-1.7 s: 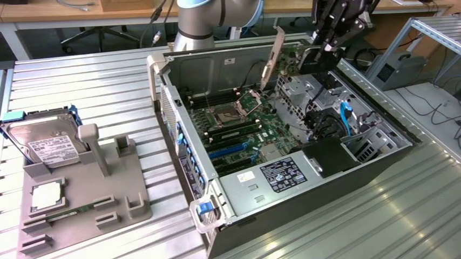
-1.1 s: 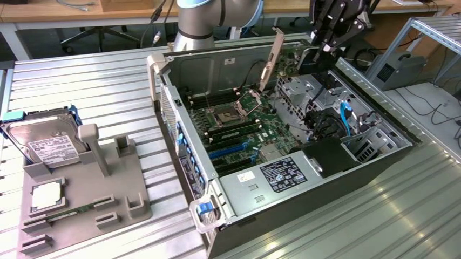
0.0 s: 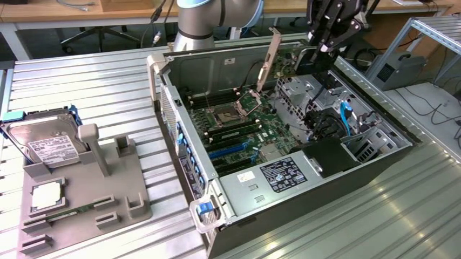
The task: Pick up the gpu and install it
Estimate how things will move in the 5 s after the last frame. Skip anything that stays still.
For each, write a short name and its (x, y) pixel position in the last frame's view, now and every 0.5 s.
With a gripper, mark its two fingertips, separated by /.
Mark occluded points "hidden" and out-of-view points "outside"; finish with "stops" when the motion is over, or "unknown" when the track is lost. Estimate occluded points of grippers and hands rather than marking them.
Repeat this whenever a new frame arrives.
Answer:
green graphics card with metal bracket: (295, 62) (295, 62) (295, 62) (294, 62) (291, 62) (290, 63) (289, 63) stops
gripper: (310, 53)/(315, 58) (309, 53)/(315, 59) (309, 53)/(315, 59) (308, 53)/(314, 59) (306, 54)/(311, 59) (305, 54)/(310, 59) (304, 54)/(309, 59) (303, 54)/(309, 60) (302, 54)/(308, 60) stops

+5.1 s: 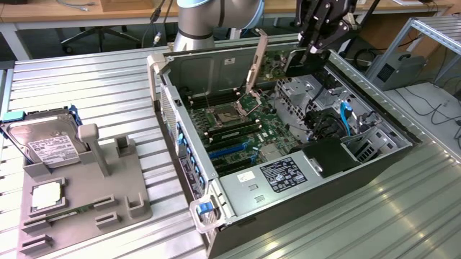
green graphics card with metal bracket: (285, 64) (283, 64) (280, 65) (276, 66) (273, 66) (270, 67) (269, 68) (268, 70) (267, 71) (267, 73) (266, 74)
gripper: (299, 55)/(305, 60) (297, 55)/(302, 61) (295, 55)/(300, 61) (291, 56)/(296, 62) (286, 57)/(292, 63) (285, 57)/(290, 63) (285, 57)/(290, 63) (284, 58)/(289, 64) (283, 61)/(288, 67) (281, 64)/(286, 70) (281, 65)/(286, 71)

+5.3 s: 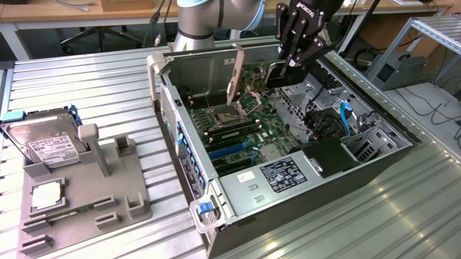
green graphics card with metal bracket: (265, 76) (264, 77) (264, 79) (263, 82) (262, 86) (261, 88) (260, 90) (259, 92) (258, 95) (257, 97) (256, 99)
gripper: (280, 67)/(285, 73) (279, 69)/(284, 75) (279, 71)/(283, 77) (277, 74)/(282, 80) (276, 77)/(281, 83) (275, 80)/(279, 86) (274, 82)/(278, 88) (272, 84)/(277, 90) (271, 86)/(275, 92) (270, 89)/(274, 95) (269, 91)/(273, 97)

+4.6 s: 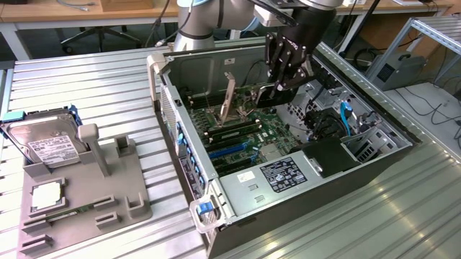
green graphics card with metal bracket: (256, 97) (255, 99) (254, 101) (254, 103) (253, 104) (252, 106) (251, 107) (250, 109) (249, 110) (248, 112) (246, 114)
gripper: (270, 89)/(274, 95) (269, 91)/(273, 97) (268, 94)/(272, 100) (267, 96)/(271, 102) (266, 97)/(270, 103) (266, 98)/(270, 104) (266, 98)/(270, 104) (265, 100)/(269, 106) (263, 104)/(267, 110) (262, 107)/(266, 113) (260, 107)/(264, 113)

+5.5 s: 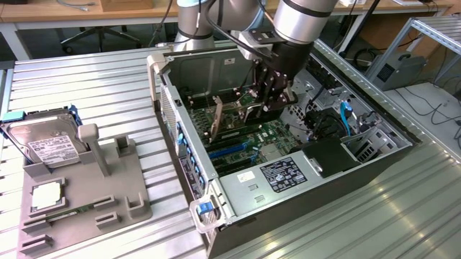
green graphics card with metal bracket: (244, 115) (243, 117) (241, 119) (240, 121) (240, 123) (239, 124) (239, 126) (239, 127) stops
gripper: (257, 108)/(261, 114) (256, 109)/(260, 115) (255, 112)/(258, 118) (253, 115)/(257, 121) (253, 117)/(256, 123) (252, 118)/(256, 124) (252, 118)/(255, 124) (251, 119)/(255, 125) stops

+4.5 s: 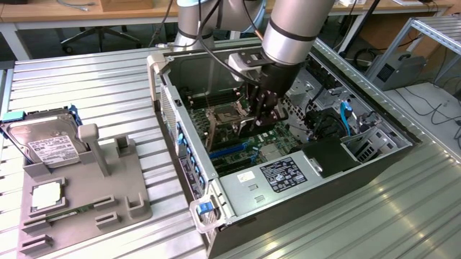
green graphics card with metal bracket: (238, 129) (237, 130) (235, 130) (234, 131) (232, 132) (231, 133) (230, 134) (229, 135) stops
gripper: (251, 121)/(255, 127) (250, 122)/(254, 128) (249, 123)/(253, 129) (248, 123)/(252, 129) (245, 124)/(249, 130) (244, 126)/(247, 132) (243, 127)/(246, 133) (242, 128)/(246, 134) stops

